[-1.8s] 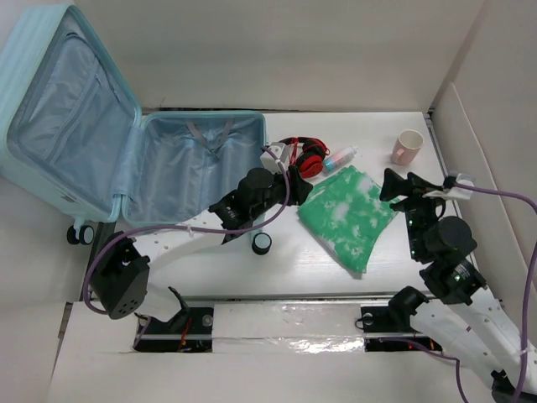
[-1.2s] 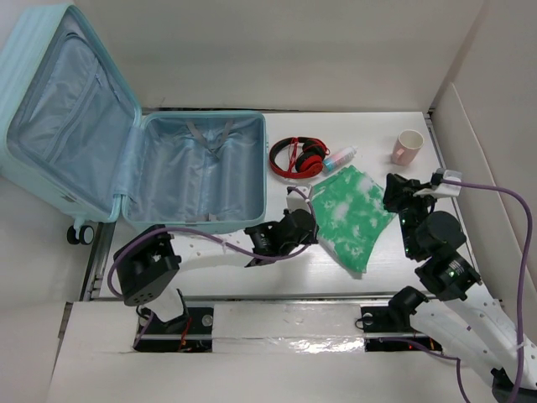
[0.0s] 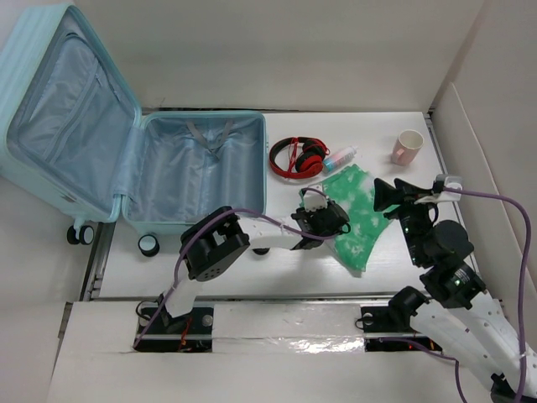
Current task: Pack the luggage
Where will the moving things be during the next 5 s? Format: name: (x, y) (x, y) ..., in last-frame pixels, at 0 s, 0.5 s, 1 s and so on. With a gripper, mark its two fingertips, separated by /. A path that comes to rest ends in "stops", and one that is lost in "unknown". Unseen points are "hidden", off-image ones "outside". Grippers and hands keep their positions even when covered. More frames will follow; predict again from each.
green tie-dye cloth: (348, 215) (350, 211) (305, 174) (246, 157) (211, 166) (206, 172) stops
red and black headphones: (299, 158) (299, 158) hidden (296, 144) (296, 144) (296, 144) (296, 144) (296, 144) (298, 144) (297, 117) (224, 92)
robot's left gripper: (317, 227)/(332, 224) (315, 214)/(316, 214) (303, 159)/(303, 160) (197, 143)/(198, 143) (164, 169)/(172, 167) (211, 120)/(211, 120) (289, 116)/(311, 118) (306, 136)/(330, 142) (309, 141)/(320, 143) (314, 136)/(317, 137) (246, 45)/(251, 45)
robot's right gripper: (375, 177)/(394, 177) (370, 184)/(388, 182) (377, 182)/(395, 182) (376, 184)/(394, 184) (375, 184)/(394, 184) (374, 185)/(374, 185) stops

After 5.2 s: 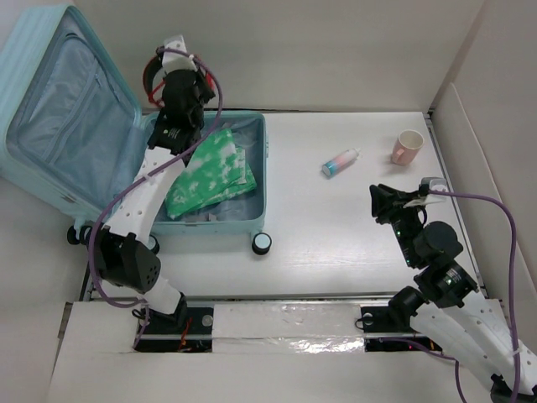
red and black headphones: (177, 82) (177, 149) (182, 158) stops
pink and blue bottle: (341, 162) (341, 162) (341, 162) (341, 162) (341, 162) (340, 162) (336, 160) (316, 173) (276, 228) stops
robot's left gripper: (198, 76)/(201, 75) (191, 138)/(194, 137) (186, 136)/(206, 130) (302, 106)/(327, 114) (324, 153)/(346, 163) (328, 158)/(344, 165) (329, 163)/(337, 167) (322, 149)/(329, 151) (296, 146)/(310, 149) (268, 186)/(280, 187) (230, 175)/(247, 176)
robot's right gripper: (370, 184)/(378, 183) (369, 184)/(376, 183) (367, 184)/(375, 183) (379, 183)/(379, 183) (380, 183)/(383, 183) (380, 183)/(382, 183) (379, 183)/(382, 183) (381, 183)/(384, 183) (379, 183)/(383, 183) (354, 185)/(355, 185) (291, 213)/(310, 205)

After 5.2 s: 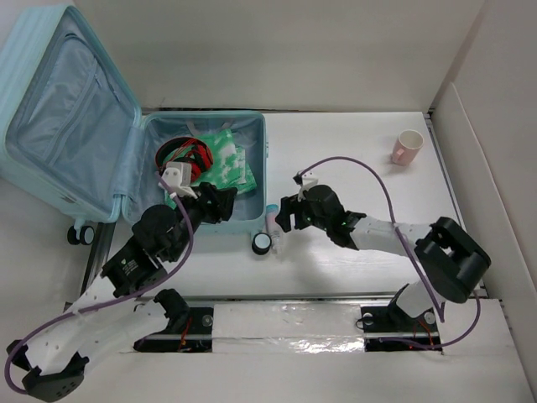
pink and blue bottle: (274, 228) (274, 228) (275, 227) (277, 226) (278, 221) (283, 207) (242, 206) (234, 206) stops
pink mug: (407, 147) (407, 147) (407, 147) (407, 147) (407, 147) (407, 147) (407, 147) (407, 147) (407, 147) (408, 147) (374, 138)
robot's right gripper: (277, 217)/(295, 210) (268, 219)/(281, 215) (273, 215)/(281, 213) (274, 207)/(292, 201) (271, 225)/(283, 220) (275, 197)/(289, 192) (241, 163)/(258, 160) (364, 152)/(377, 158) (397, 152)/(414, 161) (400, 154)/(413, 161) (398, 164)/(402, 166)

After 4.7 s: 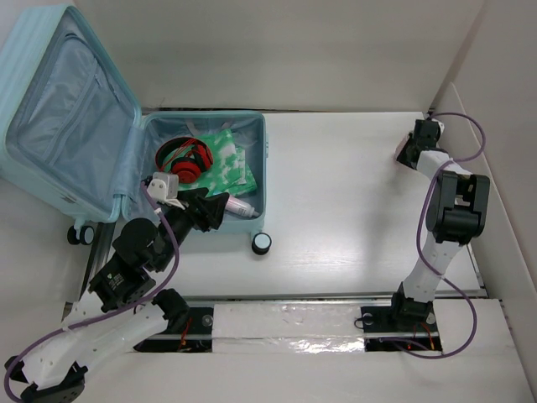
light blue suitcase: (130, 139) (130, 139) (130, 139) (130, 139) (130, 139) (130, 139) (130, 139) (130, 139) (130, 139) (130, 139) (184, 155)
pink mug: (409, 147) (351, 132) (235, 151) (214, 162) (227, 162) (237, 157) (244, 160) (245, 160) (245, 160) (245, 160) hidden
robot's left gripper: (211, 187)/(227, 191) (210, 187)/(226, 191) (204, 187)/(220, 191) (200, 187)/(216, 191) (199, 187)/(215, 190) (199, 185)/(216, 186) (187, 174)/(188, 174) (108, 189)/(129, 167) (70, 211)/(86, 188) (67, 196)/(69, 194) (167, 179)/(171, 179)
robot's right gripper: (403, 159)/(407, 161) (366, 152)/(370, 153) (229, 166)/(232, 164) (223, 174)/(226, 172) (234, 179)/(237, 177) (243, 133)/(258, 126) (297, 172)/(297, 172) (315, 183)/(315, 183) (311, 190)/(311, 190) (298, 198)/(299, 198) (299, 198)/(300, 197)

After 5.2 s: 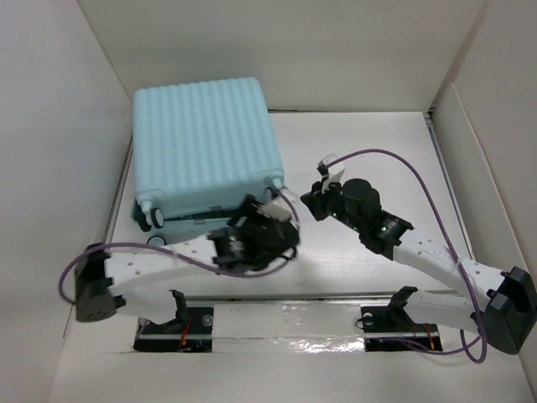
light blue suitcase: (206, 161) (203, 160) (203, 160) (204, 160) (230, 160) (272, 160) (279, 161) (275, 163) (273, 165) (268, 168) (264, 167)
robot's left gripper: (242, 208)/(261, 218) (205, 174)/(221, 169) (124, 151)/(131, 144) (117, 171)/(122, 162) (157, 185)/(159, 177) (243, 218)/(253, 212) (192, 112)/(205, 98) (172, 121)/(183, 108) (191, 158)/(198, 145) (207, 220)/(219, 211) (214, 221)/(223, 214)
robot's right gripper: (301, 196)/(302, 195) (318, 185)/(318, 185) (317, 187)/(317, 187) (319, 188)/(319, 188) (357, 173)/(357, 173) (370, 170)/(373, 171) (365, 184)/(365, 184) (352, 199)/(352, 199) (348, 183)/(348, 183) (320, 115)/(340, 114) (346, 139)/(346, 139)

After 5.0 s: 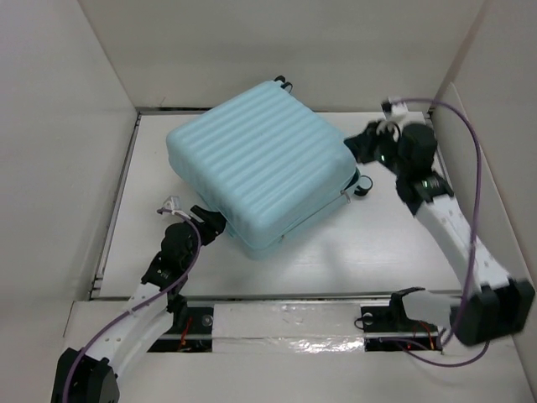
light blue suitcase: (264, 167) (267, 165) (256, 160) (256, 160) (256, 160) (256, 160) (261, 159) (266, 157) (268, 157) stops
robot's left gripper: (214, 221)/(223, 214) (224, 213)/(224, 212) (227, 215)/(228, 215) (220, 229)/(228, 226) (228, 233)/(228, 233) (238, 233)/(239, 232) (250, 232)/(251, 231) (260, 235)/(266, 234) (167, 144)/(176, 134) (169, 162)/(176, 151) (199, 171)/(205, 162)
robot's right gripper: (346, 139)/(346, 139) (351, 195)/(351, 195) (341, 161)/(350, 161) (313, 230)/(317, 226) (291, 225)/(298, 216) (291, 221)/(291, 221) (288, 242)/(288, 242) (271, 240)/(271, 240) (278, 243)/(278, 243) (280, 245)/(280, 245) (275, 234)/(275, 234)

